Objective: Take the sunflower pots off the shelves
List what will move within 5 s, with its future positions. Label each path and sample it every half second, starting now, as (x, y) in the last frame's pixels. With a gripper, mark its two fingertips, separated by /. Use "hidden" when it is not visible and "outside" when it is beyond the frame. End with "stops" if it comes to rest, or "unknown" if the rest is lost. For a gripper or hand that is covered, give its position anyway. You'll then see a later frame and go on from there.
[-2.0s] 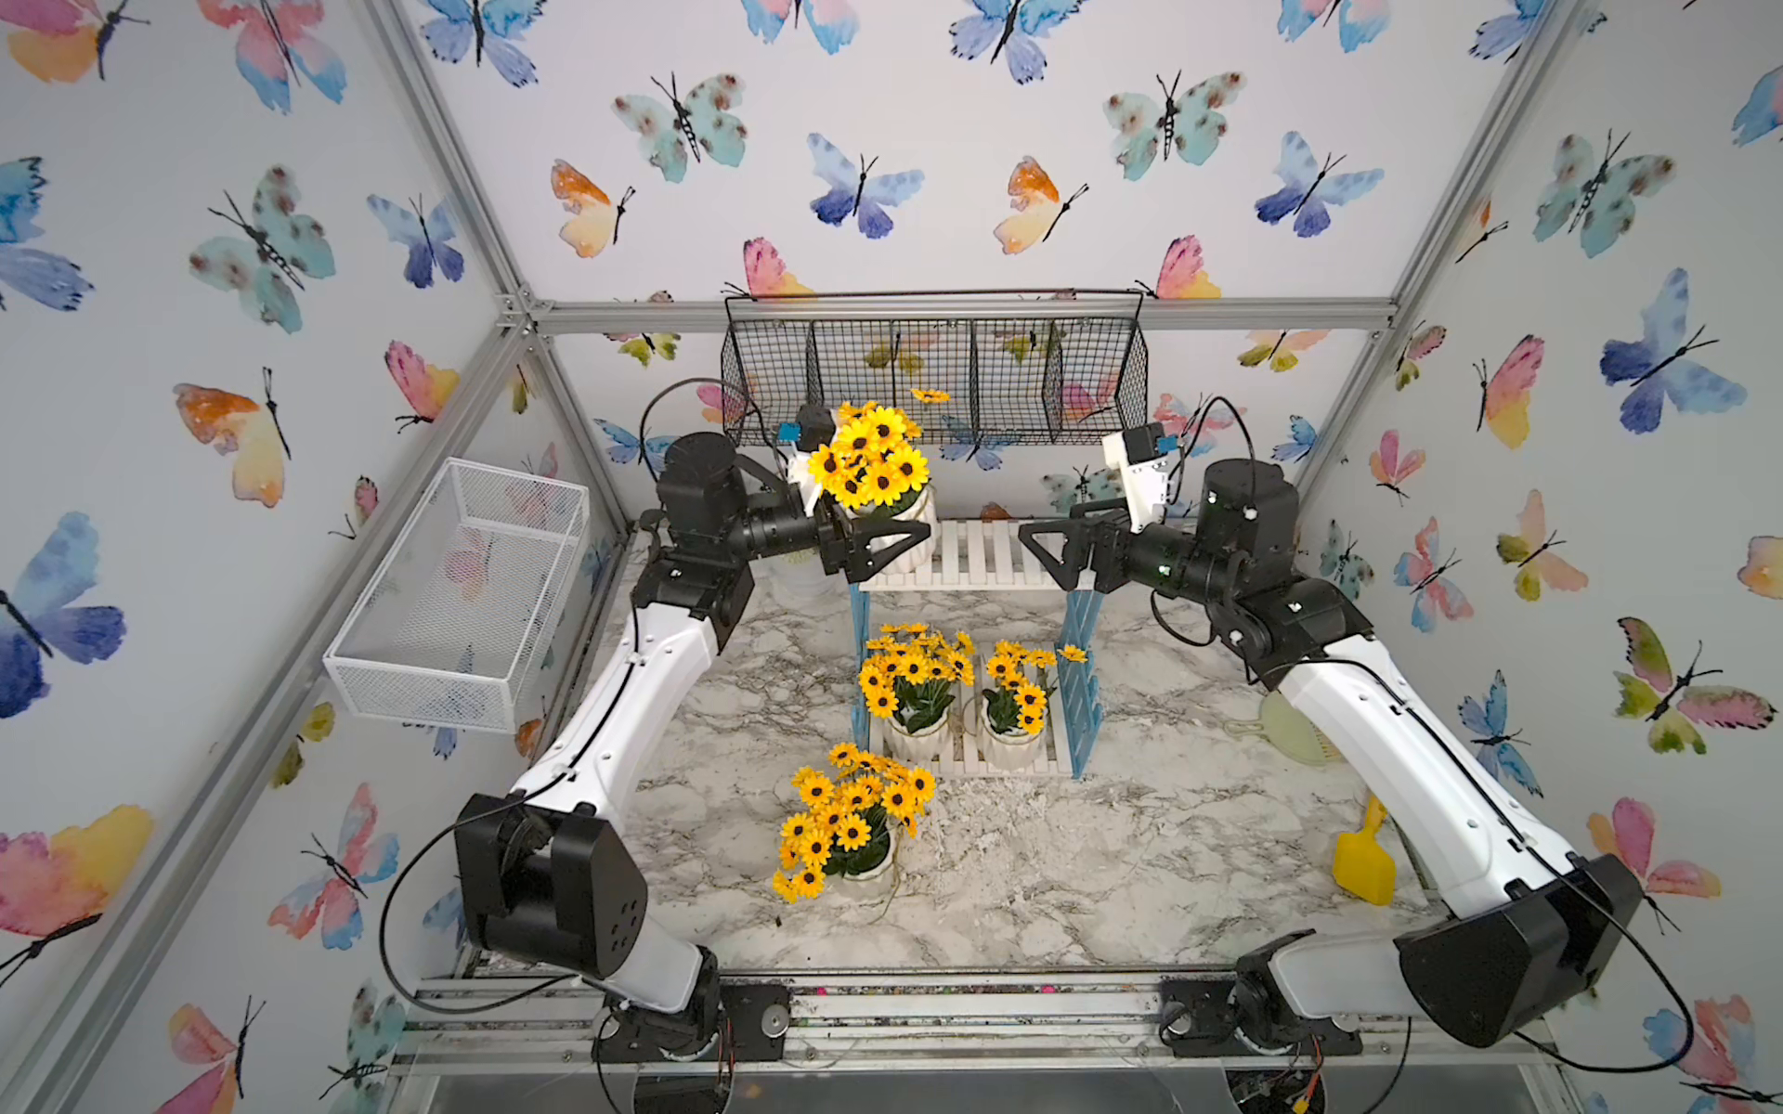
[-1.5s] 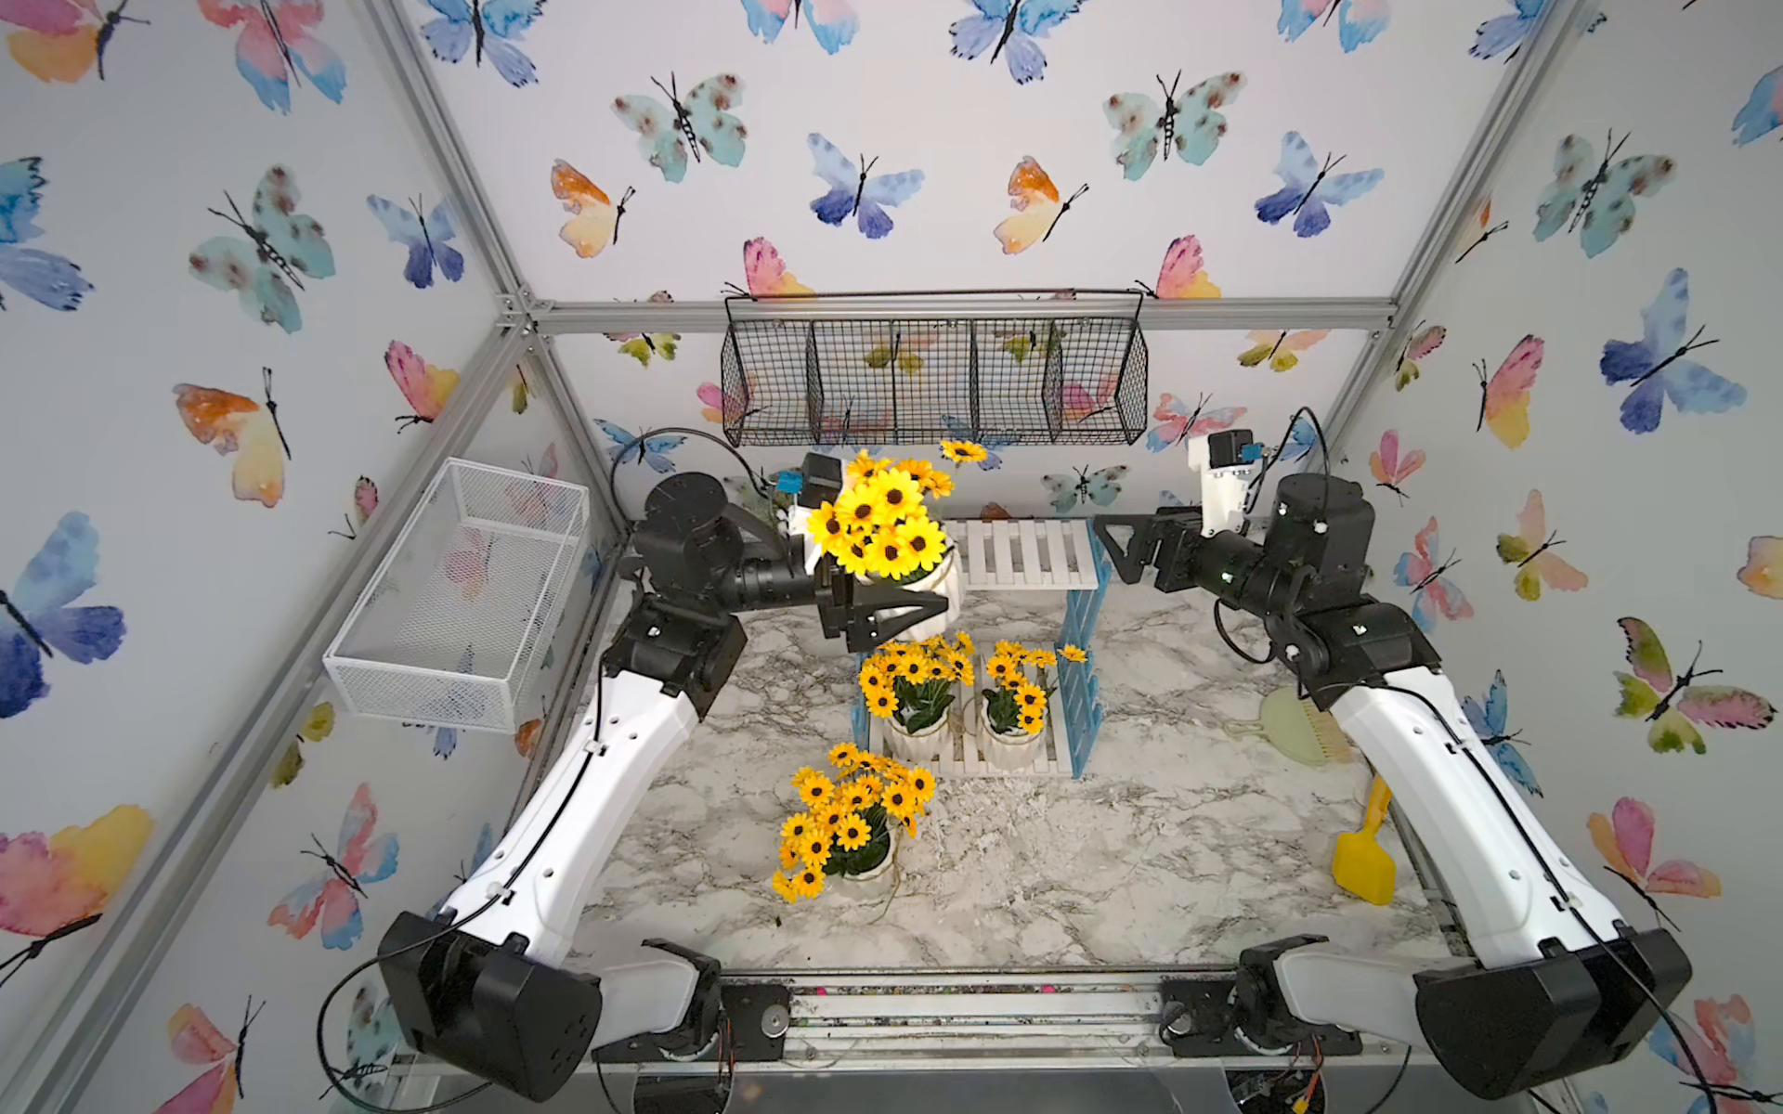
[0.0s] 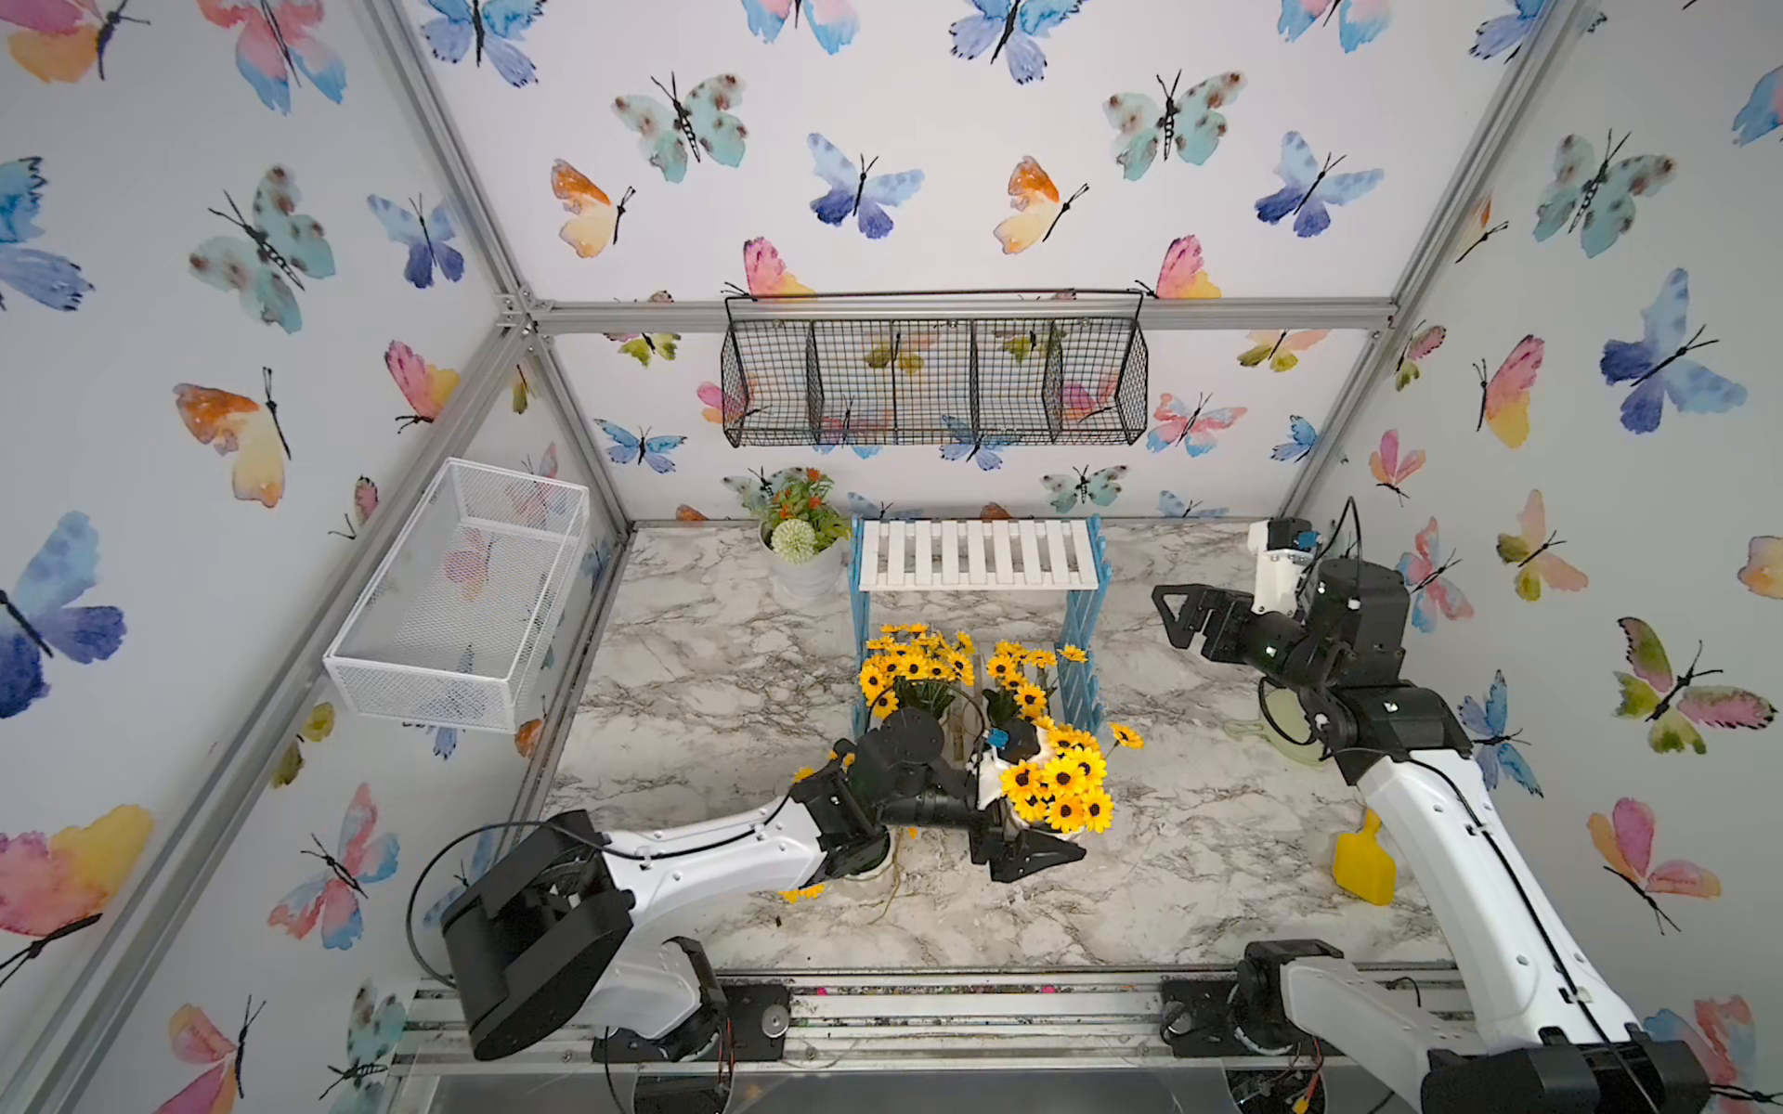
sunflower pot: (1056, 788) (1070, 794) (1081, 802) (1081, 808) (1067, 780) (1070, 786) (1084, 802) (1084, 807) (1087, 825) stops
robot's left gripper: (1066, 774)/(1083, 851) (1074, 781)/(1098, 852) (1087, 793)/(1110, 859) (1087, 801)/(1109, 864) (1061, 774)/(1087, 823) (1080, 787)/(1103, 841) (1091, 800)/(1111, 856) (1093, 798)/(1114, 862) (1099, 803)/(1117, 871) (1113, 795)/(1129, 872) (1130, 764)/(1144, 851)

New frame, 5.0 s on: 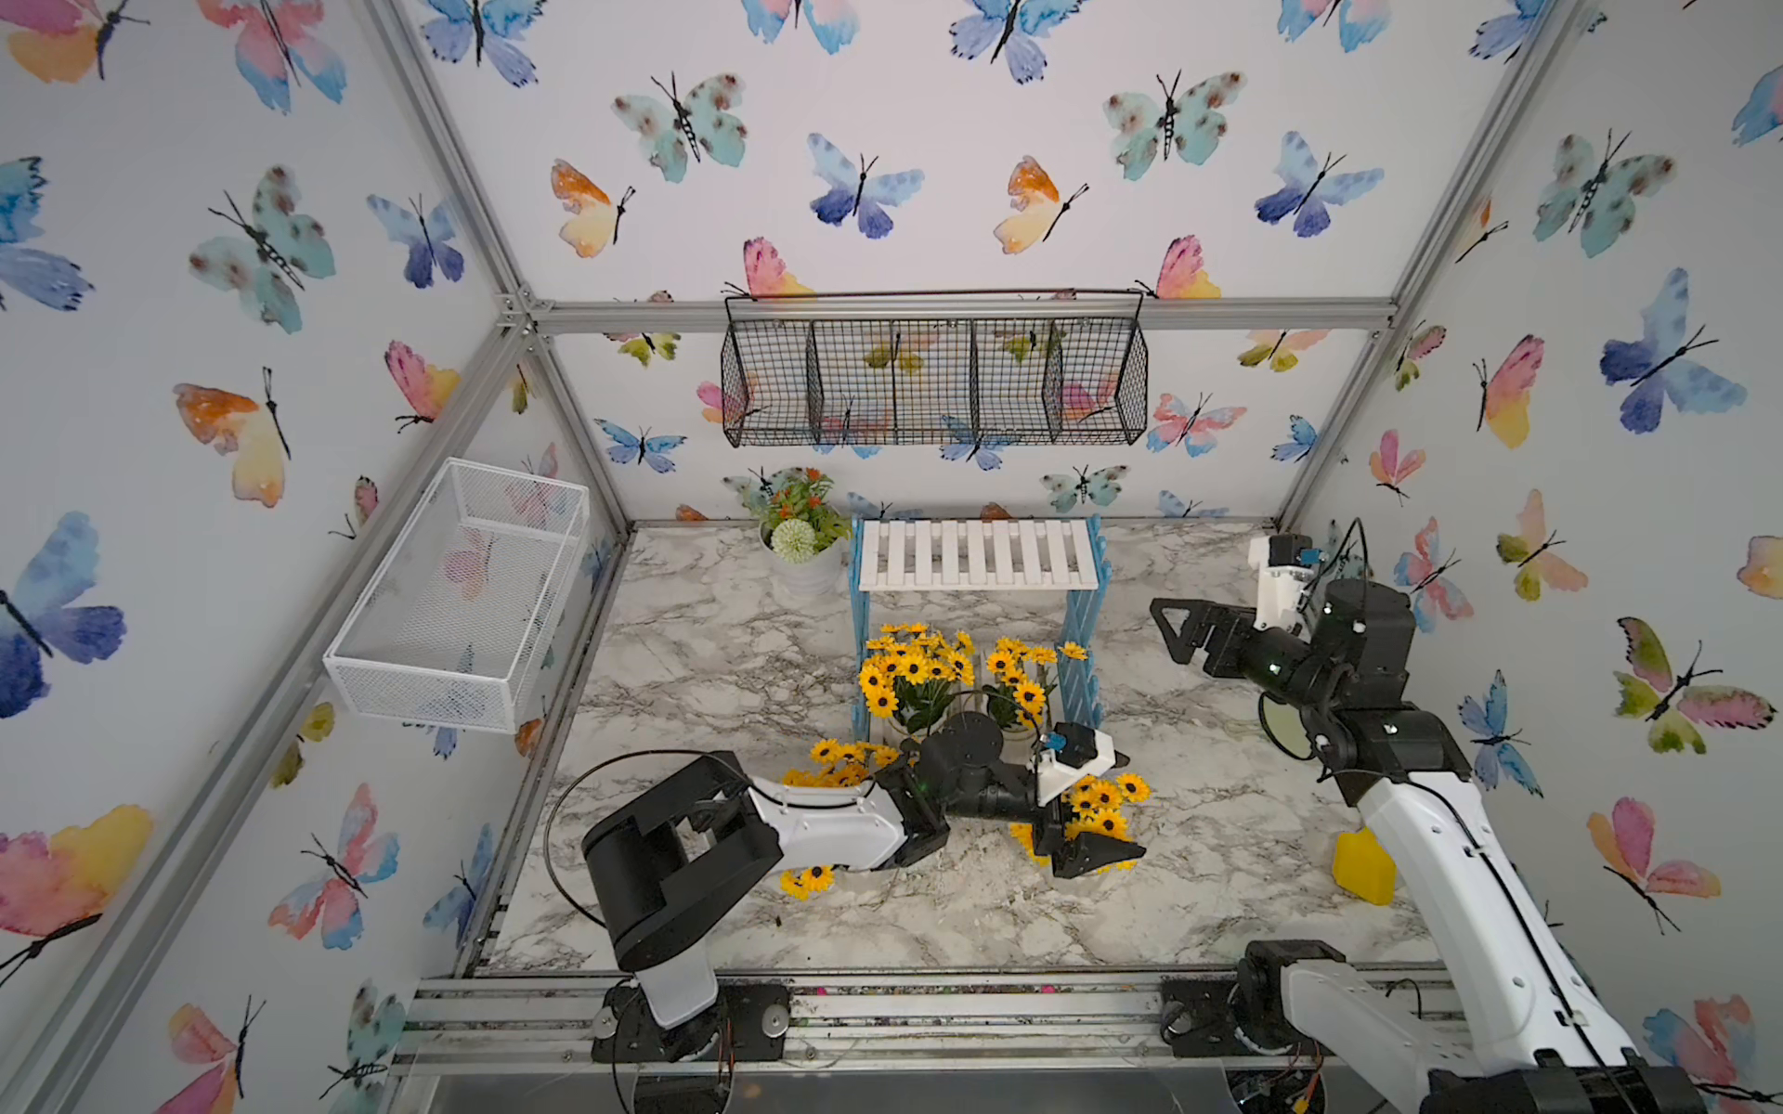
robot's left gripper: (1130, 766)/(1144, 853) (1063, 606)/(1115, 690) (813, 511)/(886, 536) (753, 532)/(830, 536) (735, 533)/(811, 529) stops
robot's right gripper: (1155, 602)/(1212, 608) (1112, 600)/(1163, 590) (972, 686)/(1020, 654) (953, 740)/(992, 709) (954, 753)/(992, 725) (966, 742)/(1002, 719) (975, 734)/(1008, 715) (976, 729)/(1004, 711) (984, 725)/(1002, 712) stops

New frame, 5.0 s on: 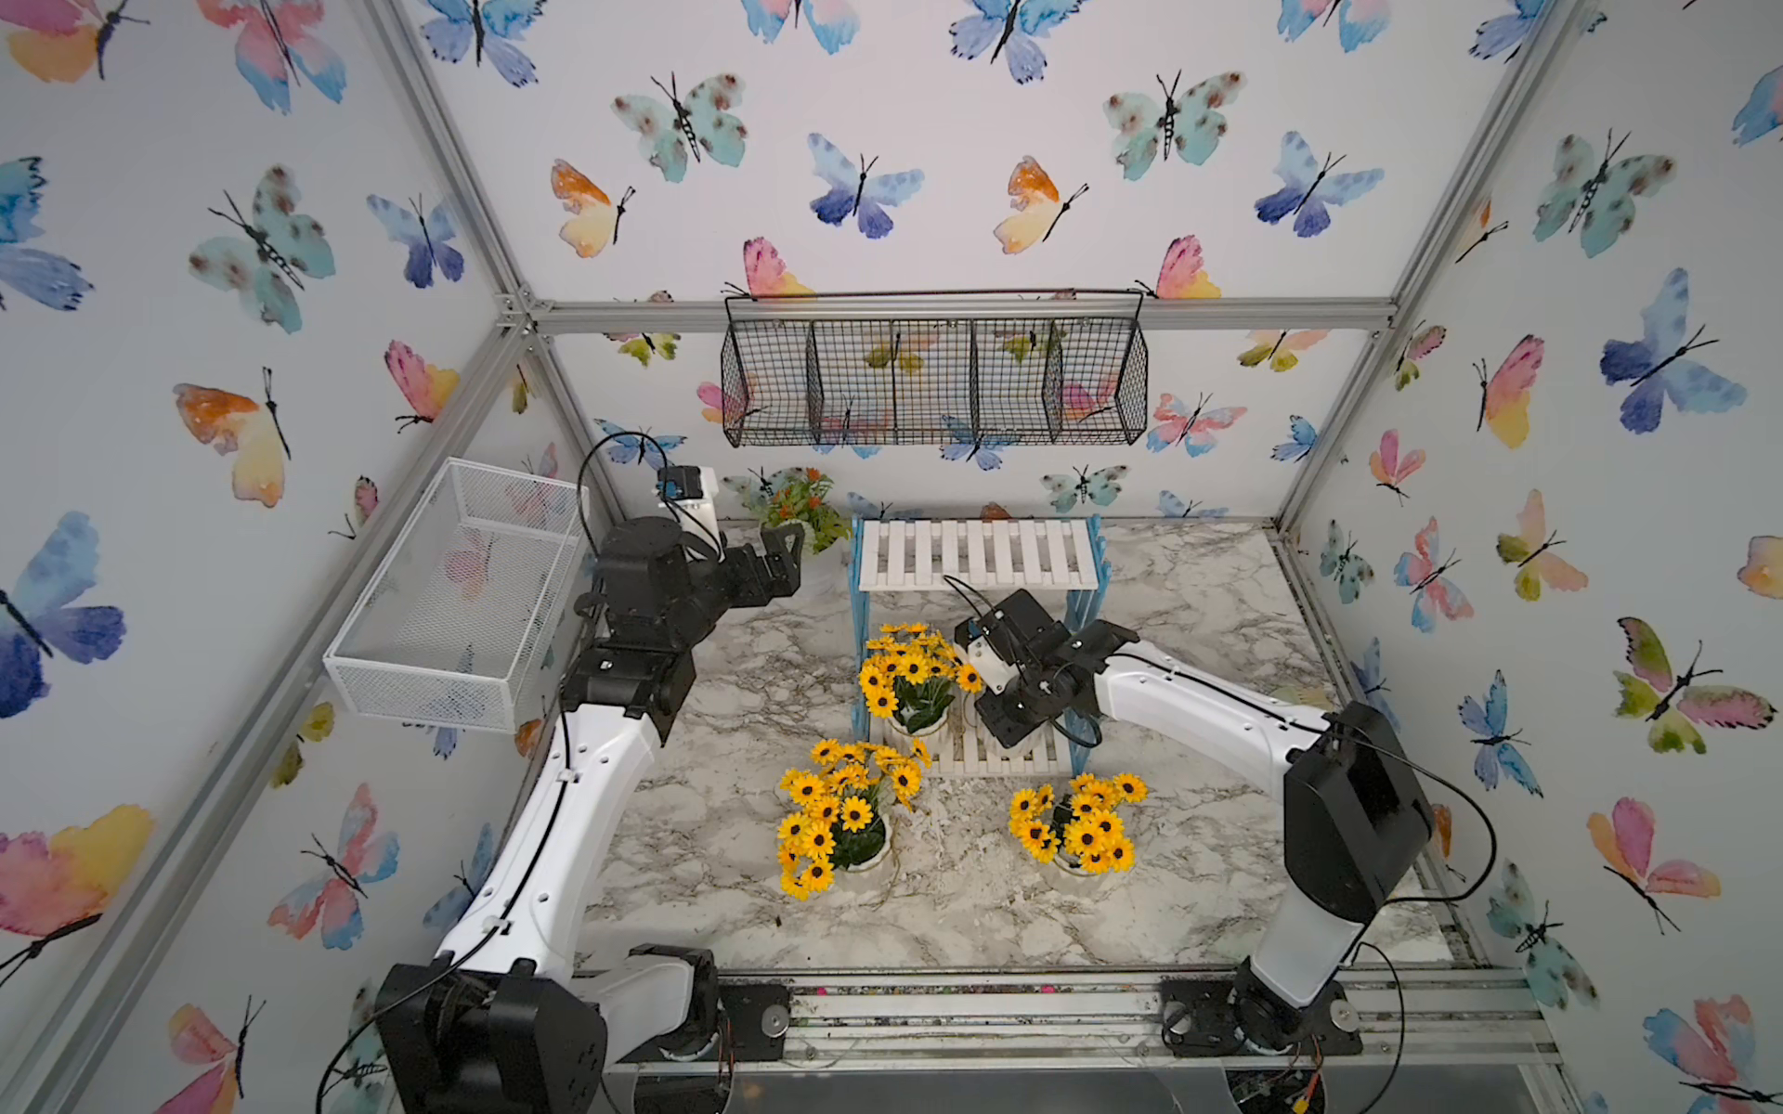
sunflower pot: hidden (1006, 705) (983, 742) (966, 772) (957, 792) stops
robot's left gripper: (727, 537)/(800, 530) (726, 541)/(797, 533) (726, 541)/(797, 533) (725, 540)/(796, 531) (723, 542)/(795, 533) (723, 543)/(795, 534) (723, 542)/(794, 534) (718, 542)/(790, 532) (719, 524)/(790, 515) (735, 488)/(804, 484) (763, 475)/(825, 481)
robot's right gripper: (989, 715)/(994, 712) (980, 730)/(985, 726) (960, 771)/(965, 766) (938, 813)/(942, 808) (938, 841)/(942, 835) (930, 848)/(940, 836) (916, 854)/(938, 825) (912, 763)/(957, 728) (944, 689)/(986, 668) (938, 723)/(971, 705) (926, 703)/(957, 689)

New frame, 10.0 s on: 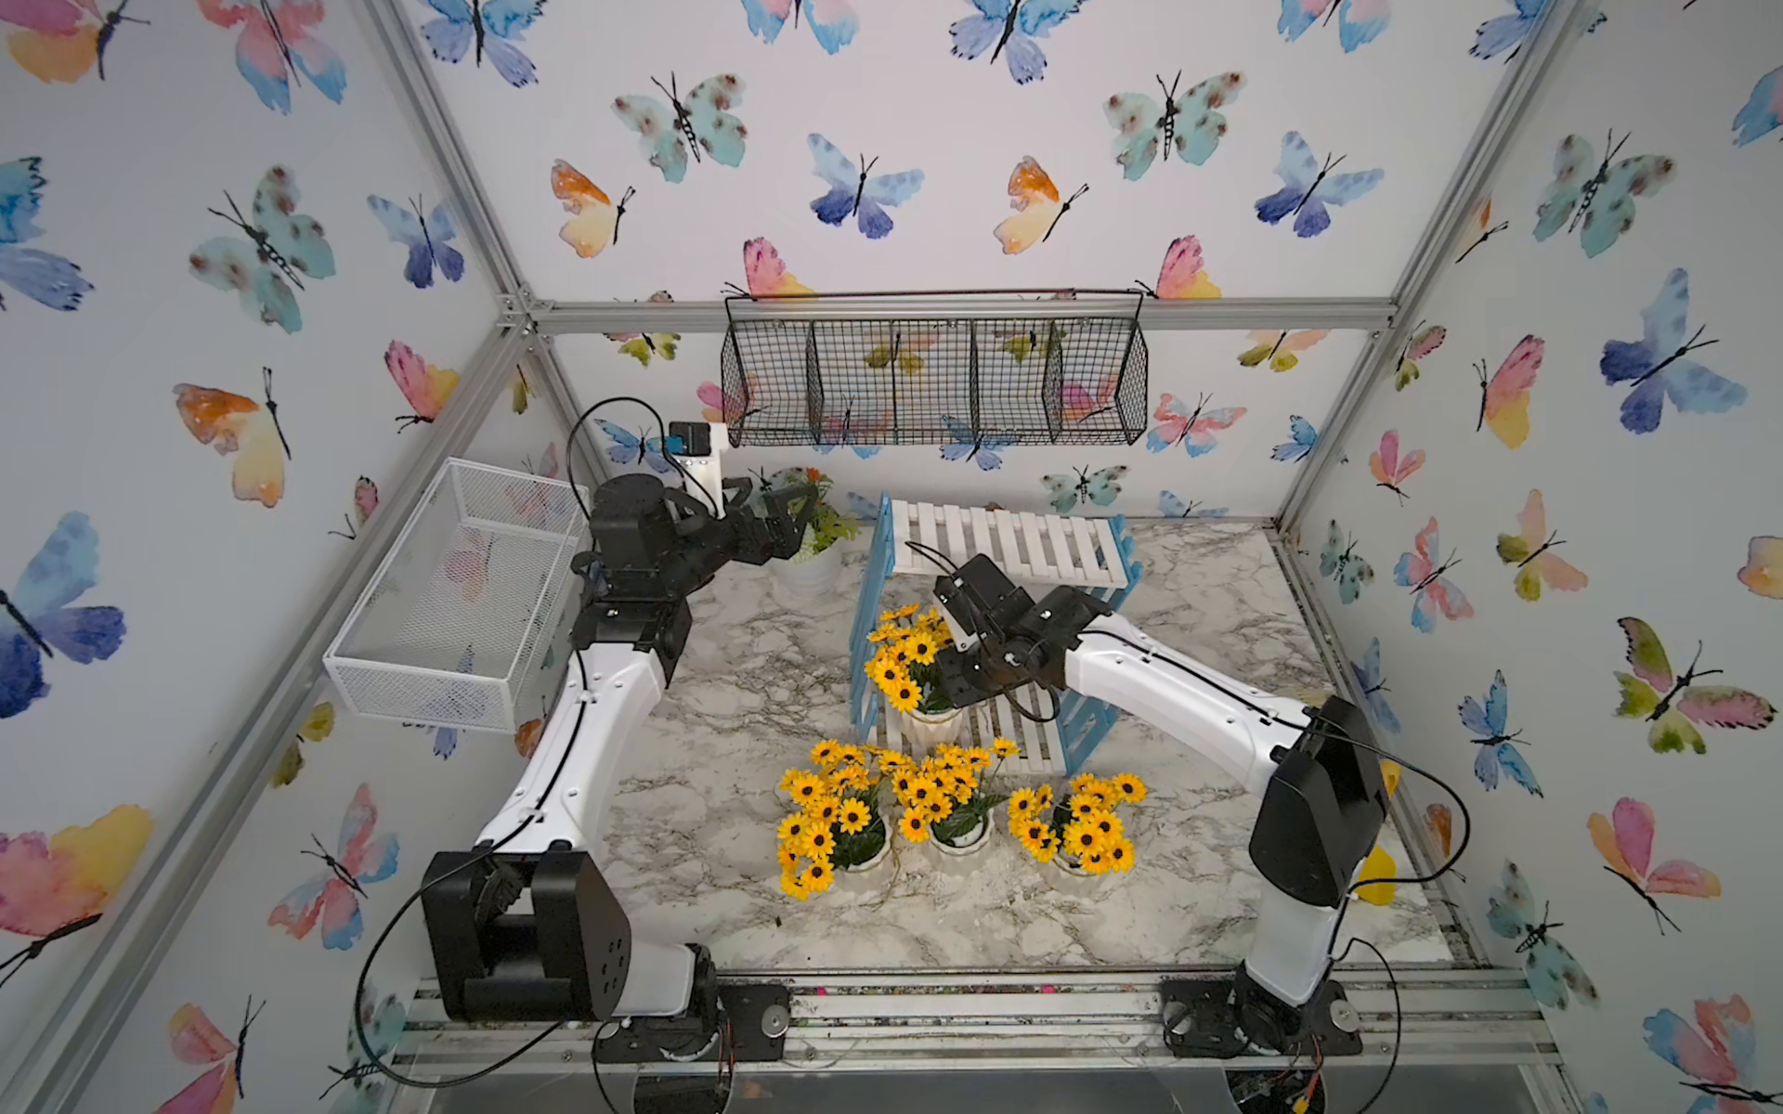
sunflower pot: (922, 671) (919, 688) (919, 697) (922, 702) (933, 696) (942, 691) (986, 662) (1089, 660) (1165, 705) (1181, 774) (1174, 803)
robot's right gripper: (951, 676)/(957, 674) (949, 691)/(955, 689) (940, 699)/(946, 696) (949, 706)/(954, 704) (963, 703)/(969, 700) (974, 699)/(980, 696) (1016, 680)/(1022, 678) (1115, 675)/(1123, 674) (1209, 743)/(1218, 744) (1219, 812)/(1227, 814) (1216, 855)/(1224, 857)

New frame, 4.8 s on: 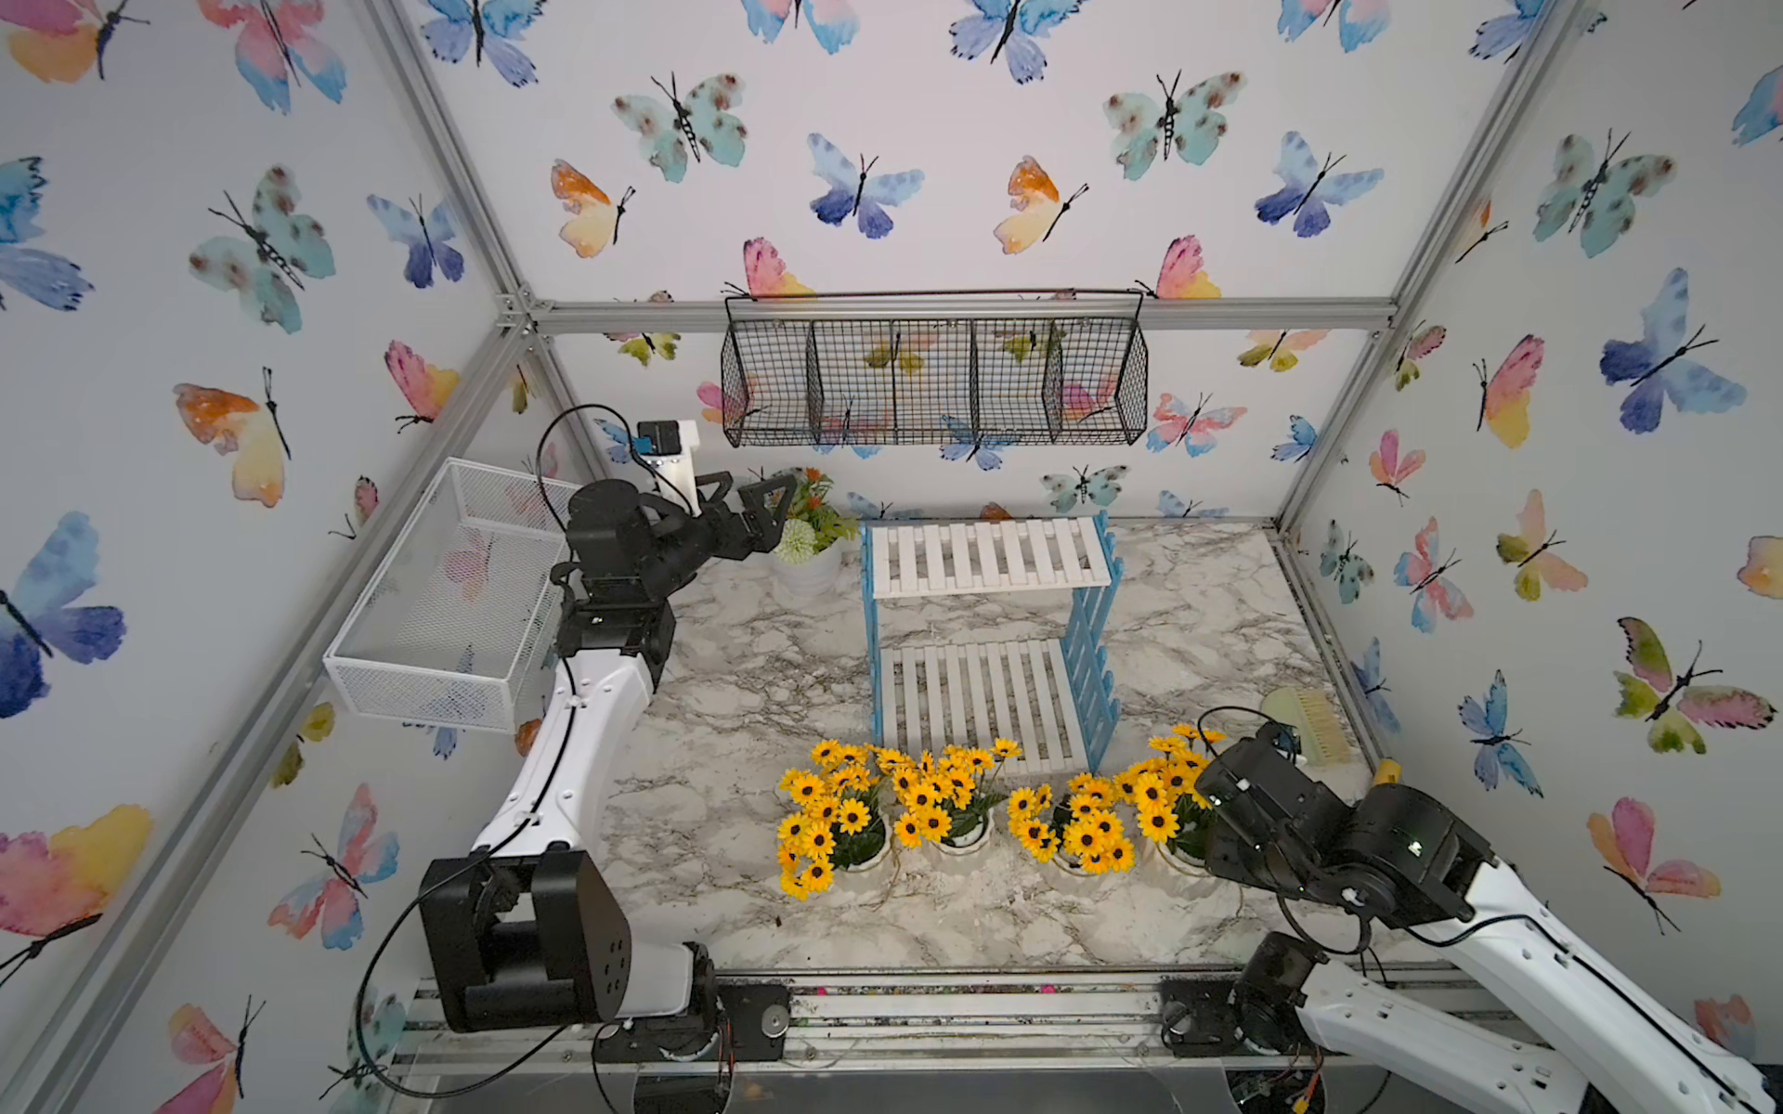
robot's left gripper: (729, 476)/(790, 480) (727, 477)/(788, 481) (724, 476)/(785, 480) (719, 480)/(780, 482) (720, 483)/(780, 485) (720, 483)/(780, 485) (718, 484)/(778, 486) (712, 488)/(773, 488) (687, 569)/(751, 558) (672, 658)/(746, 645) (671, 711)/(746, 698)
robot's right gripper: (1221, 839)/(1229, 841) (1196, 852)/(1203, 855) (1194, 851)/(1202, 854) (1183, 832)/(1191, 835) (1170, 828)/(1195, 836) (1155, 795)/(1215, 816) (1165, 669)/(1248, 692) (1188, 586)/(1258, 604) (1173, 658)/(1239, 665) (1171, 679)/(1239, 683) (1156, 671)/(1222, 664)

